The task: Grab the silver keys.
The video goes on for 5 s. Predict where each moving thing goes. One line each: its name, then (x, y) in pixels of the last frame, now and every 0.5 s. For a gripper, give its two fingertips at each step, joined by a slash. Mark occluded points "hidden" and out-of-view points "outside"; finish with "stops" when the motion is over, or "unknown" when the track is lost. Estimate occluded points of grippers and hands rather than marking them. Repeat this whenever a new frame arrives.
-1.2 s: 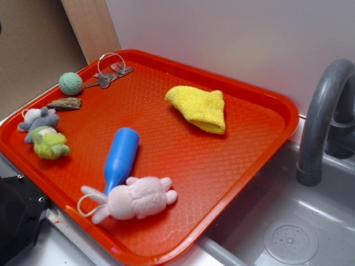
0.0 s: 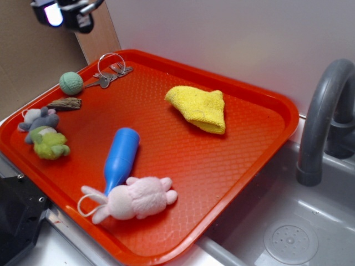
robot's right gripper: (57, 19)/(81, 25) (58, 17)/(87, 22) (46, 27)/(81, 26) (60, 44)/(92, 42) (65, 57)/(96, 53) (75, 59)/(104, 55) (89, 59)/(116, 55) (98, 61)/(124, 59) (97, 65)/(123, 65) (78, 62)/(104, 62) (87, 64)/(113, 63)

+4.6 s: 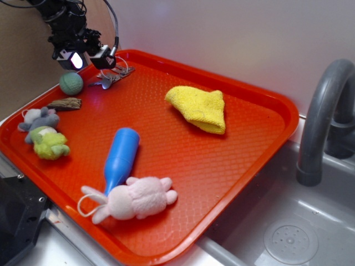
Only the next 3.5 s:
silver keys on a ring: (112, 75) (112, 75) (111, 75) (109, 74) (112, 77) (113, 75) (104, 51) (89, 37)
robot's right gripper: (78, 63)/(105, 62) (90, 63)/(115, 63) (101, 63)/(117, 63) (106, 63)/(114, 63) (107, 63)/(114, 63) (107, 49)/(114, 49) (98, 19)/(105, 19) outside

